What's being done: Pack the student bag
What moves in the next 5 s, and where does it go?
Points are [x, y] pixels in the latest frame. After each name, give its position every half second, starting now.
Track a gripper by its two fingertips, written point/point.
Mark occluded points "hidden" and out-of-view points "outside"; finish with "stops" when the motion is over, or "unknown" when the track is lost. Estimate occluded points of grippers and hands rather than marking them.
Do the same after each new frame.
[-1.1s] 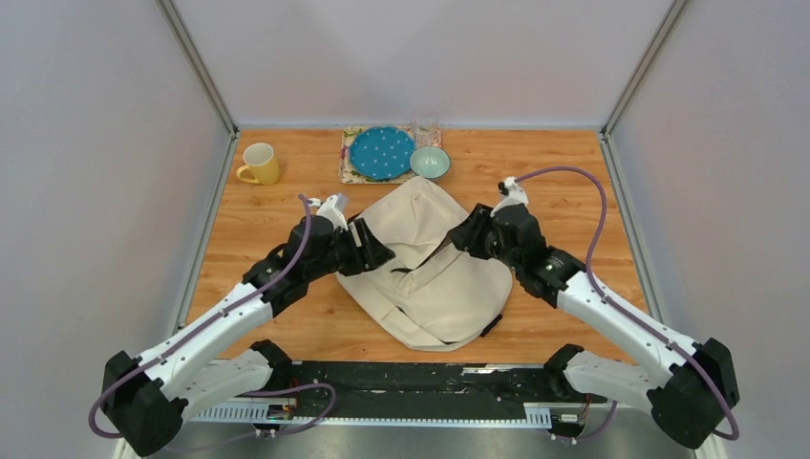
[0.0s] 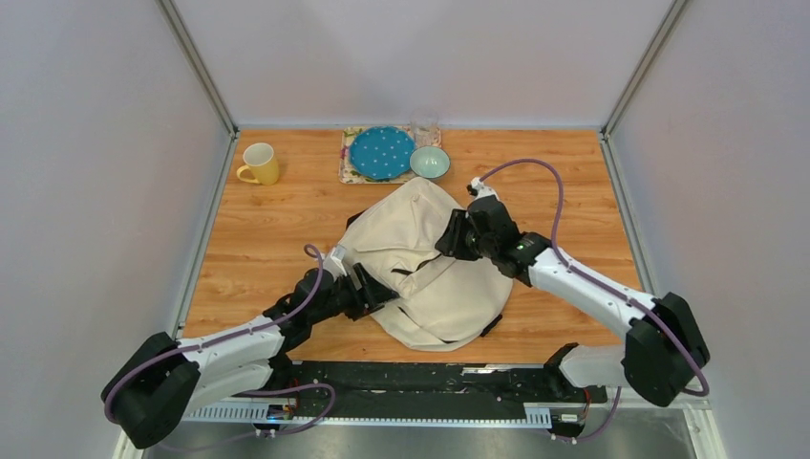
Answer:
robot's left gripper: [384, 303]/[398, 294] [389, 295]/[401, 284] [396, 286]/[396, 286] [396, 285]/[396, 285] [394, 286]/[394, 286] [383, 287]/[383, 287] [372, 287]/[372, 287] stops
robot's right gripper: [437, 245]/[447, 246] [449, 256]/[463, 257] [430, 269]/[445, 271] [415, 261]/[431, 263] [422, 267]/[422, 267] [436, 279]/[441, 279] [433, 254]/[436, 254] [415, 260]/[416, 260] [421, 252]/[422, 252] [413, 256]/[421, 255] [372, 283]/[386, 276]

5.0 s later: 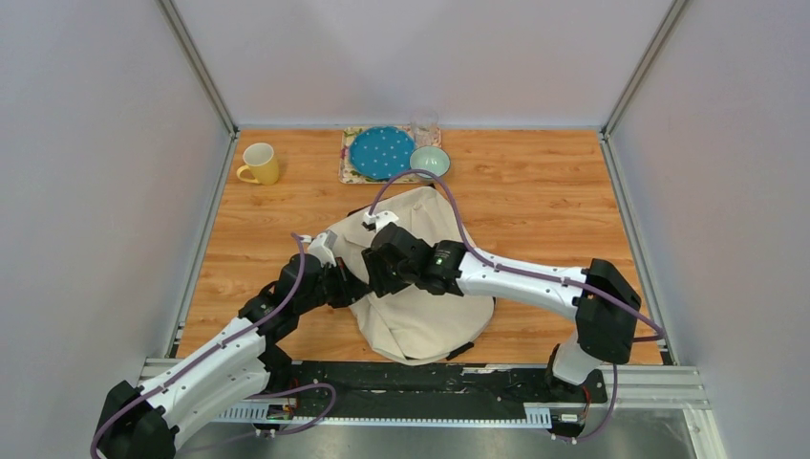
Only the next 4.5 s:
robot's left gripper: [370, 287]/[370, 287] [370, 286]/[370, 286] [369, 288]/[369, 288] [366, 289]/[366, 289] [364, 289]/[364, 289] [362, 291]/[362, 291] [363, 293]/[363, 293] [371, 272]/[372, 272] [329, 276]/[353, 272] [287, 268]/[315, 260]
robot's right gripper: [372, 283]/[386, 276] [371, 274]/[385, 266] [384, 269]/[384, 269] [409, 259]/[409, 259] [433, 254]/[433, 254] [459, 248]/[459, 248] [463, 257]/[463, 257] [484, 264]/[489, 266] [498, 260]/[521, 266] [517, 239]/[553, 248]

